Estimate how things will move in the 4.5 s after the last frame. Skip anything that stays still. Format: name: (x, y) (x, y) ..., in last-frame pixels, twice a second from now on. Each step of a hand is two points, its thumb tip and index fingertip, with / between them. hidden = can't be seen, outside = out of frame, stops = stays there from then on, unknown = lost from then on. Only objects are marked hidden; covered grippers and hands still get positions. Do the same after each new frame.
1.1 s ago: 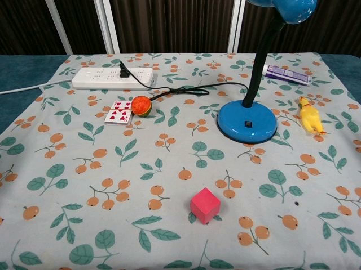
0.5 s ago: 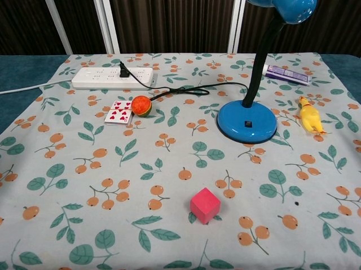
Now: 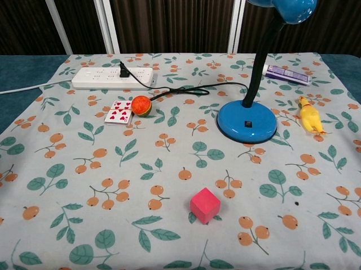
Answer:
right robot hand: outside outside (325, 146)/(295, 110) (289, 151)/(261, 120) (279, 149)/(254, 119) (275, 150)/(249, 122) (274, 152)/(247, 125) (274, 154)/(247, 125) (278, 145)/(253, 116) (348, 110)/(316, 71)

